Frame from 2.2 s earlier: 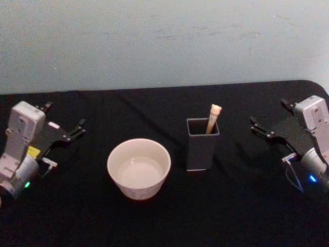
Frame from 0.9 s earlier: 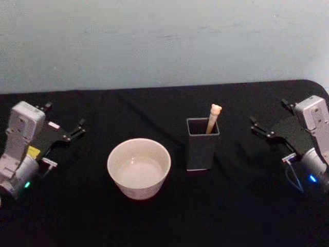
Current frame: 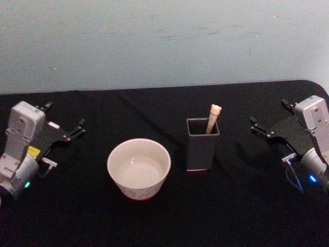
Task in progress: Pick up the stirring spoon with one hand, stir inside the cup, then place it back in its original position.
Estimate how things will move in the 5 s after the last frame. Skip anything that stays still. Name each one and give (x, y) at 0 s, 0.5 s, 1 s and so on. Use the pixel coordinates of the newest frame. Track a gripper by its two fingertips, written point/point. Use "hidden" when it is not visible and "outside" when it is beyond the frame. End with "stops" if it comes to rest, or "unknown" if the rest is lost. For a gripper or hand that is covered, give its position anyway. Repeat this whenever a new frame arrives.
metal spoon with cream bear handle: (207, 136) (207, 136) (207, 136) (207, 136) (207, 136) (207, 136) (207, 136) (207, 136) (207, 136) (205, 119) (204, 102)
robot's right gripper: (254, 119)/(284, 103) (253, 118)/(283, 101) (236, 125)/(260, 110) (216, 132)/(236, 115) (201, 120)/(221, 103) (198, 120)/(218, 104) (200, 119)/(217, 105) (205, 115)/(212, 108) (207, 114)/(211, 110) (207, 102)/(212, 97) (217, 74)/(222, 70)

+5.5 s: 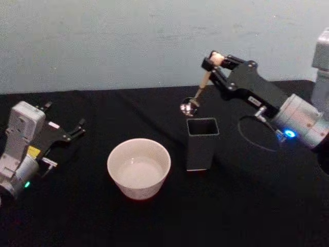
metal spoon with cream bear handle: (202, 85) (166, 99) (144, 117) (139, 129) (137, 138) (143, 140) (146, 150) (135, 156) (138, 145) (142, 149) (139, 155)
robot's right gripper: (208, 61)/(214, 56) (167, 76)/(172, 70) (140, 96)/(144, 90) (130, 114)/(134, 108) (130, 120)/(133, 114) (135, 122)/(138, 115) (140, 131)/(144, 125) (126, 142)/(130, 135) (127, 125)/(131, 119) (141, 127)/(144, 121) (131, 140)/(134, 133)

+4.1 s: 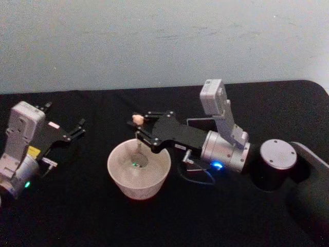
metal spoon with cream bear handle: (139, 142) (143, 150) (136, 155) (131, 149) (134, 148) (137, 155) (139, 159) (135, 151) (146, 146) (149, 153) (147, 149)
robot's right gripper: (131, 124)/(135, 117) (141, 129)/(145, 123) (128, 140)/(131, 133) (120, 129)/(124, 122) (132, 124)/(136, 118) (141, 131)/(145, 124) (128, 144)/(132, 137) (127, 131)/(131, 124) (141, 125)/(145, 119) (139, 139)/(143, 132) (123, 141)/(127, 135)

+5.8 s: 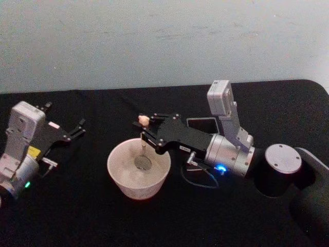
metal spoon with cream bear handle: (143, 144) (146, 138) (160, 114) (174, 110) (189, 111) (203, 112) (200, 126) (199, 132) (200, 135) (203, 136) (206, 136)
robot's right gripper: (137, 124)/(141, 119) (139, 118)/(143, 112) (155, 90)/(160, 84) (186, 69)/(191, 63) (207, 72)/(212, 66) (200, 90)/(204, 85) (196, 103)/(200, 99) (195, 110)/(199, 106) (195, 112)/(199, 108) (191, 114)/(201, 104) (187, 118)/(206, 101)

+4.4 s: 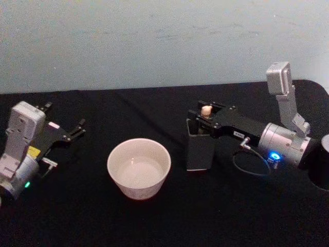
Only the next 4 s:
robot's right gripper: (192, 113)/(200, 105) (187, 117)/(205, 101) (188, 113)/(207, 95) (228, 65)/(256, 53) (228, 103)/(255, 95) (227, 109)/(254, 101) stops

